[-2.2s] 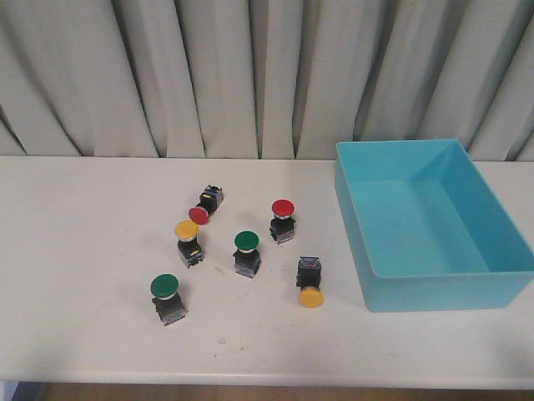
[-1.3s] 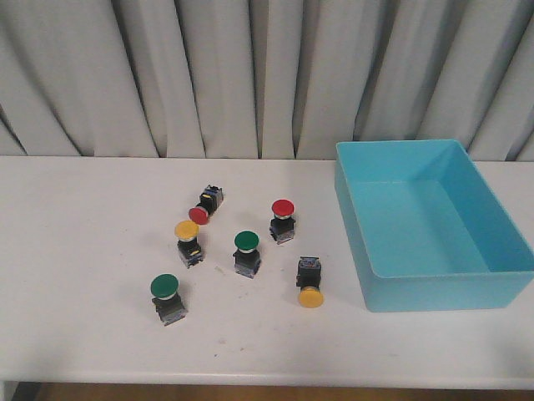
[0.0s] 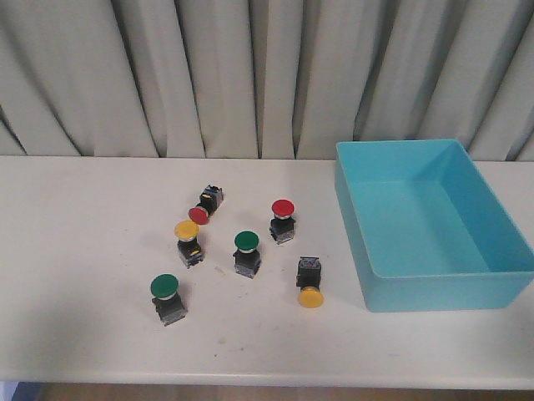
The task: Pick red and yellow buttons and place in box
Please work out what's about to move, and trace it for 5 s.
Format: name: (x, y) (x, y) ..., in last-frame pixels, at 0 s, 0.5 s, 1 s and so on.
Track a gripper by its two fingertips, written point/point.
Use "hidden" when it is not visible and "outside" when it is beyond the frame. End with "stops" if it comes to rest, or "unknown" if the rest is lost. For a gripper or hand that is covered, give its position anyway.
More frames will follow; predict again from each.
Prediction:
red push button: (282, 221) (282, 221) (282, 221) (282, 221) (282, 221) (282, 221) (282, 221) (282, 221) (281, 222) (244, 212) (198, 199)
robot's left gripper: outside outside outside (76, 256)/(112, 275) (218, 210)/(241, 236) (259, 203)/(276, 227) (281, 203)/(296, 225) (285, 206)/(297, 224) (285, 208)/(295, 222) (280, 160)/(295, 173) (200, 104)/(222, 119)

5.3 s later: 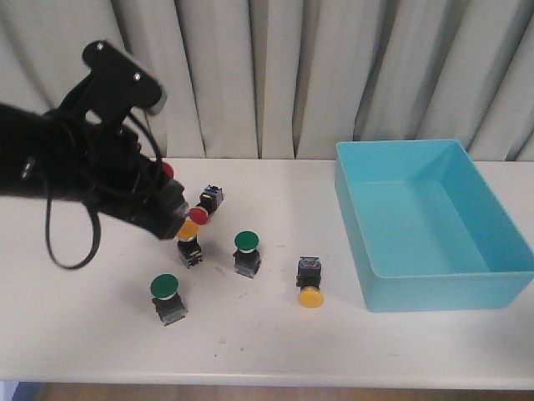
red push button: (171, 191) (199, 263) (263, 316) (284, 326) (284, 326) (282, 324) (362, 276) (441, 227) (447, 228) (429, 248) (426, 252)
robot's left gripper: (152, 170)/(174, 188) (180, 237)/(198, 260) (262, 284)/(267, 324) (285, 295)/(286, 341) (286, 297)/(286, 342) (286, 292)/(286, 349) (256, 274)/(258, 342) (239, 271)/(242, 335) (239, 271)/(242, 335) (239, 272)/(242, 336) (237, 290)/(237, 355)
robot's right gripper: outside (521, 309)/outside (390, 332)/(408, 297) (289, 378)/(293, 315) (282, 356)/(285, 316) (282, 353)/(285, 319) (328, 362)/(332, 332) (467, 229)/(490, 225) (433, 241)/(451, 239) (419, 258)/(438, 255) (428, 227)/(456, 224)

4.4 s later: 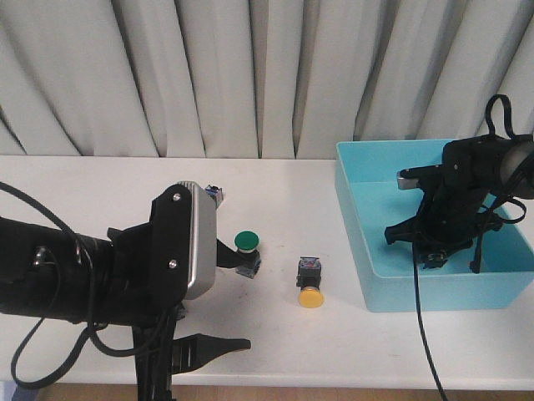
yellow push button: (189, 243) (189, 243) (189, 243) (189, 243) (189, 243) (189, 243) (189, 243) (185, 228) (182, 212) (151, 149) (143, 223)
robot's left gripper: (239, 271)/(242, 335) (239, 292)/(238, 358) (198, 272)/(208, 327) (147, 263)/(177, 300) (138, 211)/(168, 236) (183, 218)/(205, 243) (183, 217)/(204, 240) (185, 234)/(199, 252) (185, 231)/(197, 245) (142, 137)/(162, 151) (88, 213)/(111, 230)
robot's right gripper: (420, 257)/(438, 255) (422, 244)/(448, 241) (456, 207)/(489, 198) (428, 328)/(456, 302) (426, 333)/(453, 307) (426, 333)/(453, 306) (426, 333)/(453, 306) (426, 333)/(453, 306) (426, 333)/(453, 306) (427, 337)/(454, 310) (427, 338)/(454, 311)

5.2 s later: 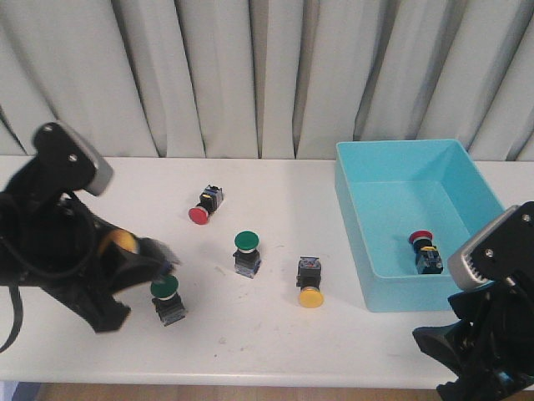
yellow push button: (139, 254) (168, 273) (197, 292) (226, 311) (226, 312) (239, 311) (330, 278) (468, 196) (431, 205) (395, 215) (394, 216)
robot's left gripper: (131, 245)/(149, 266) (228, 306)/(223, 345) (234, 305)/(227, 345) (239, 299)/(233, 339) (239, 299)/(233, 339) (241, 284)/(232, 348) (212, 280)/(208, 342) (202, 281)/(199, 341) (202, 284)/(198, 344) (202, 294)/(196, 356) (202, 298)/(195, 360)
robot's right gripper: (427, 339)/(453, 312) (396, 380)/(416, 328) (329, 345)/(333, 288) (253, 363)/(256, 298) (247, 342)/(250, 303) (247, 344)/(250, 305) (349, 312)/(359, 280) (461, 212)/(489, 207) (401, 199)/(421, 196) (388, 226)/(406, 223) (388, 226)/(408, 222)

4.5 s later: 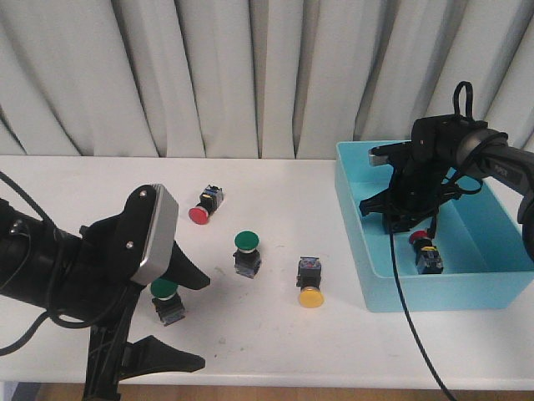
robot's left gripper: (202, 294)/(196, 356) (202, 298)/(195, 360) (202, 298)/(195, 360) (202, 298)/(195, 360) (202, 298)/(195, 361) (200, 316)/(197, 339) (199, 327)/(199, 327) (199, 327)/(199, 327) (155, 269)/(155, 269) outside outside
robot's right gripper: (388, 226)/(406, 223) (387, 226)/(408, 222) (403, 178)/(428, 173) (455, 202)/(484, 196) (507, 316)/outside (529, 318)/outside (532, 325)/(532, 325) stops

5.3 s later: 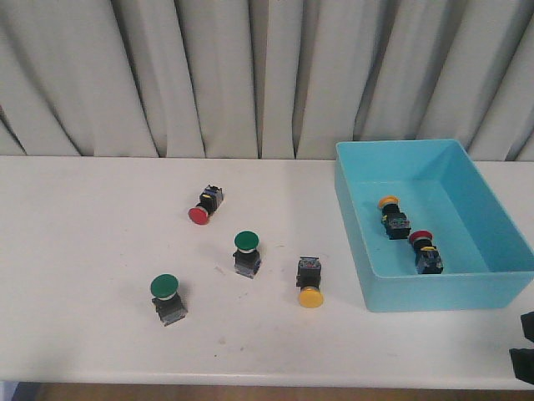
robot's right gripper: (532, 326)/(532, 326) (532, 327)/(532, 327) (532, 327)/(532, 327) (532, 327)/(532, 327) (532, 327)/(532, 327) (532, 327)/(532, 327) (532, 327)/(532, 327) outside outside stops

